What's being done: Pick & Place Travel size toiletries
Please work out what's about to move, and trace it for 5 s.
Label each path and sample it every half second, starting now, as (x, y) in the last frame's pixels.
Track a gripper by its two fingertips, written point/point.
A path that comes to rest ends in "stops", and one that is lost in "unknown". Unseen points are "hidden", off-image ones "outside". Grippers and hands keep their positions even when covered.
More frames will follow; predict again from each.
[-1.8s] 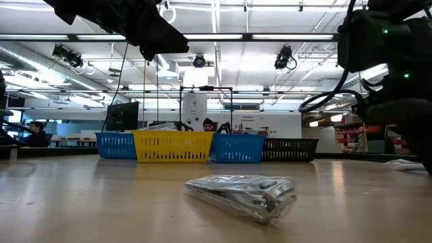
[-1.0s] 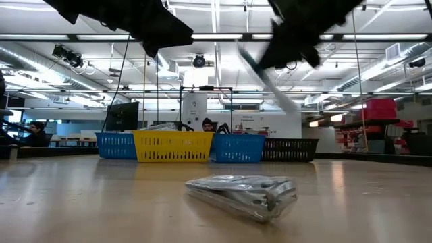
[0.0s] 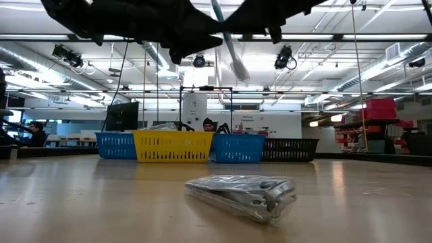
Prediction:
wrapped blue toothbrush: (229, 38) (228, 37) (225, 35) (221, 32) (219, 39) (176, 68) (143, 105) (144, 124) stops
robot's left gripper: (223, 42)/(225, 29) (221, 52)/(224, 41) (223, 44)/(225, 31) (224, 40)/(225, 35) (223, 45)/(223, 43) (177, 75)/(178, 75) (141, 108)/(142, 108) (134, 130)/(137, 131) (136, 110)/(142, 111) (163, 76)/(164, 73) (198, 66)/(195, 58)
robot's right gripper: (222, 28)/(222, 29) (221, 25)/(222, 26) (217, 23)/(217, 24) (214, 17)/(215, 19) (217, 28)/(220, 33) (226, 27)/(230, 34) (227, 31)/(231, 37) (227, 31)/(231, 37) (228, 33)/(232, 38) (232, 42)/(236, 47) (233, 44)/(236, 49)

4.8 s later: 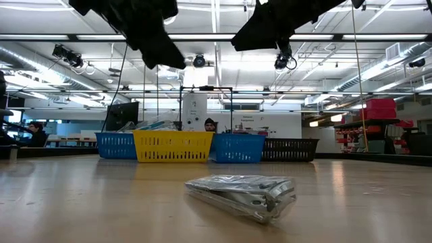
wrapped metal nail clipper: (242, 197) (242, 197) (243, 197) (238, 196) (239, 103) (232, 120) hidden hidden hidden hidden hidden
robot's left gripper: (183, 68)/(182, 63) (218, 60)/(205, 47) (239, 170)/(190, 178) (226, 206)/(206, 215) (237, 95)/(235, 98) (227, 122)/(228, 122) (223, 139)/(225, 140) (224, 118)/(225, 119) (200, 78)/(198, 76) (186, 89)/(184, 86) (188, 87)/(186, 84)
robot's right gripper: (233, 43)/(236, 48) (236, 50)/(239, 55) (250, 81)/(253, 86) (251, 84)/(255, 88) (280, 84)/(283, 87) (295, 96)/(297, 97) (288, 94)/(292, 95) (289, 95)/(293, 97) (301, 104)/(304, 107) (358, 96)/(355, 105) outside

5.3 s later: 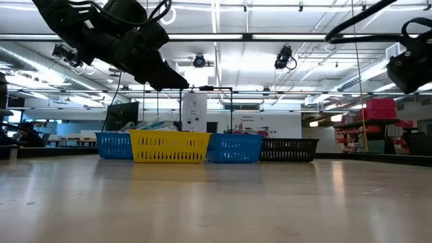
long white toiletry packet: hidden hidden hidden (337, 124) (290, 128) hidden hidden hidden hidden hidden hidden
robot's left gripper: (188, 86)/(186, 83) (188, 87)/(186, 84) (189, 86)/(186, 84) (191, 82)/(189, 80) (191, 83)/(189, 81) (189, 89)/(188, 86) (170, 50)/(169, 45) (125, 38)/(125, 34) (117, 46)/(114, 42) (121, 65)/(118, 62) (120, 67)/(117, 62)
robot's right gripper: outside outside outside (284, 89)/(287, 87) (265, 116)/(268, 112) (265, 123)/(271, 115) (264, 42)/(264, 43) (309, 28)/(309, 28) (332, 37)/(332, 37) (341, 54)/(341, 54) (341, 60)/(341, 60)

